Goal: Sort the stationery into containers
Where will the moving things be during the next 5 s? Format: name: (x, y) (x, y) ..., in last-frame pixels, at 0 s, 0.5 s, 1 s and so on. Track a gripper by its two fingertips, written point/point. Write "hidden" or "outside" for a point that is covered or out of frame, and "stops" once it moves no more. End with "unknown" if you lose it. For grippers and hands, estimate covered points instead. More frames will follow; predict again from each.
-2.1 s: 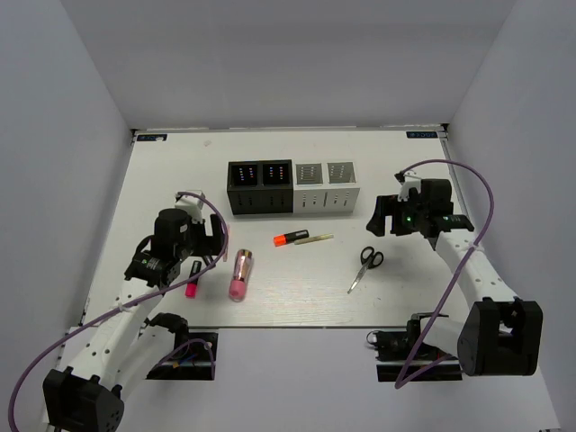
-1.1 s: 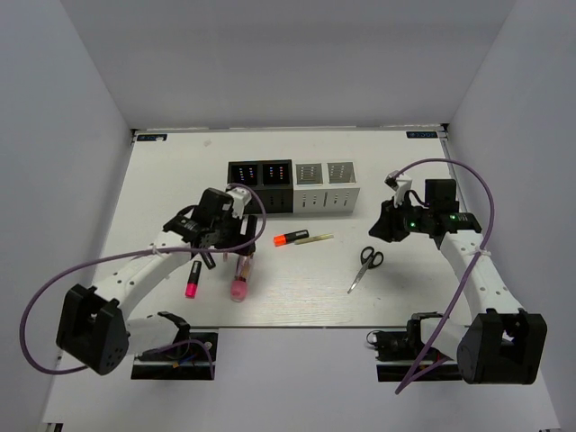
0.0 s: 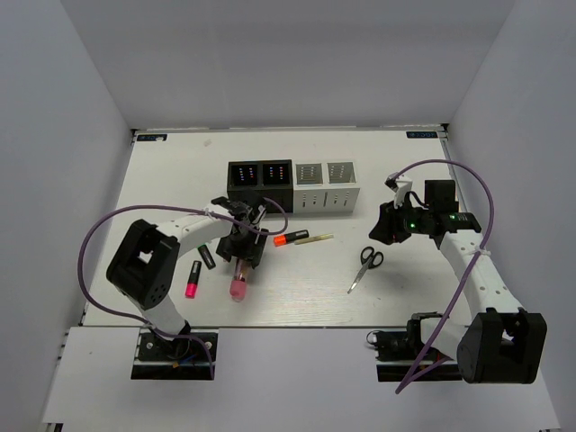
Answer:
clear tube with pink cap: (240, 274) (240, 274) (240, 274) (245, 234) (251, 176) (247, 161) (246, 169) hidden hidden (248, 175) (248, 175)
robot's left gripper: (231, 260)/(253, 266) (237, 257)/(256, 262) (240, 258)/(255, 262) (254, 216)/(270, 220) (250, 139)/(267, 140) (240, 138)/(257, 141) (239, 150)/(254, 154) (236, 149)/(256, 153) (233, 168)/(238, 168) (195, 256)/(207, 249) (194, 252)/(210, 242)
robot's right gripper: (370, 234)/(378, 230) (371, 234)/(379, 230) (372, 235)/(380, 230) (368, 239)/(377, 232) (368, 239)/(371, 236) (367, 239)/(368, 238) (366, 241)/(367, 240) (361, 248)/(371, 237) (365, 243)/(365, 243) (362, 248)/(371, 239) (362, 248)/(371, 239)

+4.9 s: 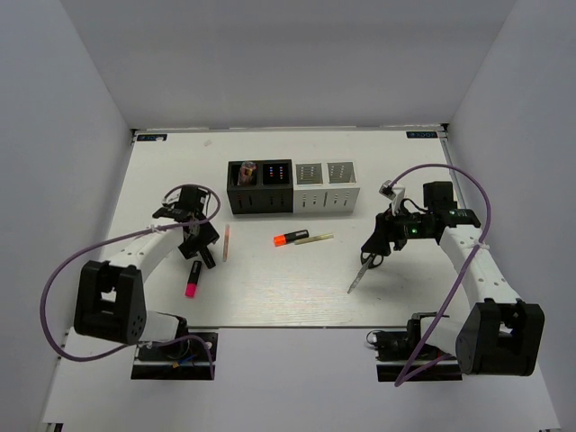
green-capped highlighter: (205, 253) (205, 253) (205, 253) (210, 247) (252, 194) (279, 158) hidden hidden hidden (281, 176) (281, 176)
robot's left gripper: (196, 253)/(211, 243) (196, 254)/(209, 245) (198, 249)/(206, 245) (202, 248)/(210, 245) (251, 180)/(259, 179) (284, 150)/(291, 152) (283, 150)/(291, 153) (271, 148)/(294, 158) (241, 178)/(251, 180) (180, 287)/(205, 281) (190, 275)/(204, 270)
robot's right gripper: (362, 248)/(371, 239) (362, 249)/(371, 240) (362, 250)/(371, 241) (362, 250)/(371, 241) (361, 250)/(370, 241) (361, 250)/(370, 241) (361, 251)/(369, 241) (358, 254)/(369, 240) (357, 248)/(364, 239) (329, 224)/(344, 213) (332, 238)/(346, 226)

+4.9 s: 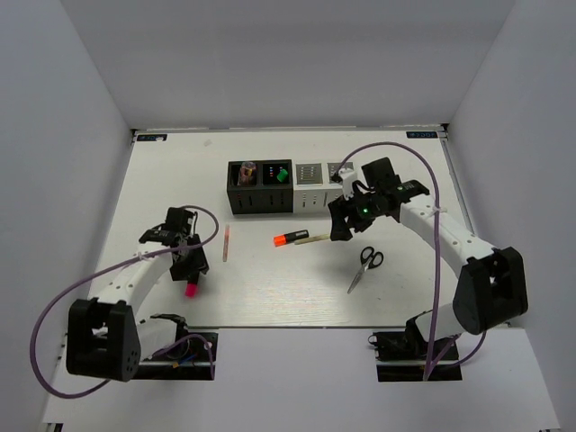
pink-capped highlighter: (193, 279) (193, 279) (193, 279) (193, 278) (197, 272) (219, 232) (267, 176) (277, 166) (277, 172) hidden hidden
robot's left gripper: (189, 277)/(204, 272) (188, 270)/(202, 267) (189, 272)/(199, 271) (187, 271)/(199, 271) (190, 271)/(197, 271) (218, 215)/(226, 214) (272, 156)/(279, 156) (285, 147)/(292, 150) (278, 158)/(285, 161) (276, 154)/(291, 161) (223, 198)/(247, 201)
robot's right gripper: (331, 237)/(346, 226) (333, 240)/(348, 227) (333, 240)/(346, 226) (332, 240)/(346, 225) (333, 240)/(347, 224) (335, 244)/(341, 233) (337, 242)/(337, 242) (337, 243)/(337, 243) (336, 246)/(337, 244) (335, 251)/(339, 241) (335, 254)/(345, 237)

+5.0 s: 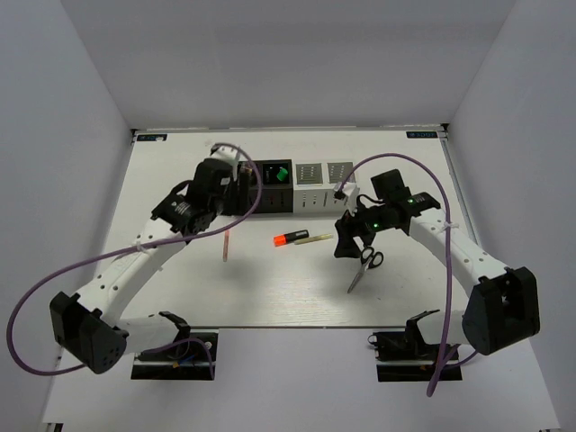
black-handled scissors: (365, 266) (365, 266) (365, 266) (365, 266) (365, 266) (365, 266) (365, 266) (365, 268) (357, 273) (340, 265) (333, 199)
robot's left gripper: (223, 198)/(246, 201) (200, 249)/(223, 249) (209, 248)/(223, 248) (288, 242)/(288, 242) (351, 243)/(360, 249) (362, 242)/(370, 248) (359, 243)/(367, 248) (356, 247)/(362, 251) (356, 256)/(356, 256) (334, 246)/(334, 246) (328, 173)/(328, 173)
robot's right gripper: (335, 254)/(345, 237) (357, 233)/(358, 233) (374, 253)/(376, 252) (384, 241)/(384, 241) (393, 231)/(404, 231) (395, 228)/(406, 229) (395, 226)/(407, 227) (397, 226)/(409, 226) (399, 224)/(411, 225) (387, 224)/(417, 226) (383, 226)/(411, 227)

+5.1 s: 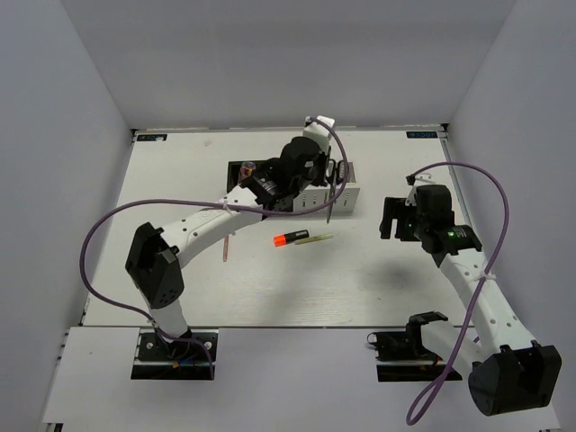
black-handled scissors: (333, 185) (322, 158) (316, 166) (312, 171) stops
robot's left gripper: (326, 163)/(326, 163) (323, 122)/(323, 122) (312, 139)/(312, 139) (294, 131)/(315, 141) (290, 148)/(290, 148) (195, 246)/(222, 246) (195, 243)/(222, 242) (195, 244)/(222, 243) (196, 244)/(222, 243) (239, 246)/(242, 247) (276, 234)/(287, 244)
robot's right gripper: (382, 227)/(410, 228) (375, 232)/(401, 230) (374, 232)/(401, 230) (370, 236)/(397, 233) (363, 252)/(365, 250) (350, 263)/(351, 252) (349, 261)/(350, 250) (350, 263)/(351, 252) (350, 264)/(351, 253) (350, 269)/(352, 248) (351, 273)/(353, 245)

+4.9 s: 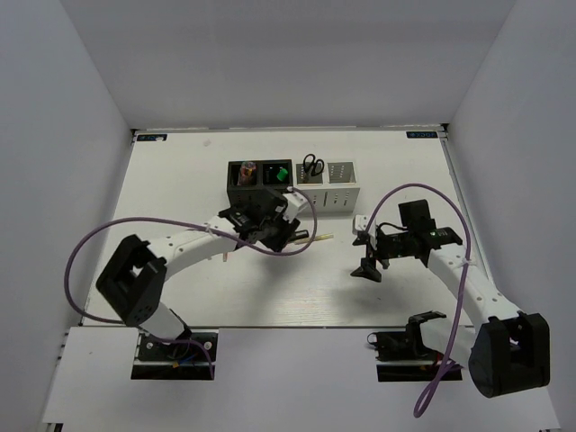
robot's left gripper: (275, 234)/(286, 244) (284, 227)/(294, 238) (286, 229)/(295, 240) (288, 230)/(295, 239) (288, 237)/(292, 242) (291, 189)/(296, 194) (285, 154)/(292, 158) (276, 150)/(282, 153) (273, 157)/(280, 160) (267, 160)/(284, 166) (282, 159)/(282, 159)
robot's right gripper: (350, 273)/(353, 245) (351, 276)/(352, 248) (351, 277)/(352, 249) (352, 279)/(352, 251) (352, 280)/(352, 251) (352, 277)/(352, 256) (351, 265)/(351, 265) (351, 265)/(351, 265) (351, 266)/(351, 266) (351, 267)/(351, 266) (350, 273)/(352, 247)

